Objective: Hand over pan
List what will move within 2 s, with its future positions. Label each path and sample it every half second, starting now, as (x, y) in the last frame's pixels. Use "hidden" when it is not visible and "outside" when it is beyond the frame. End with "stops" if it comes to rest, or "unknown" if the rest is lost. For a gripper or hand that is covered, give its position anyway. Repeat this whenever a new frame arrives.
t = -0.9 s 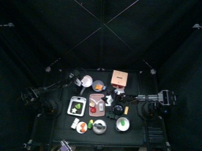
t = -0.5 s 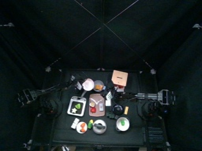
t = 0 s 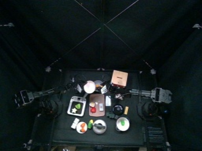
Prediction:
white pan with gray handle: (89, 88) (90, 89) (91, 89) (92, 89) (93, 89)

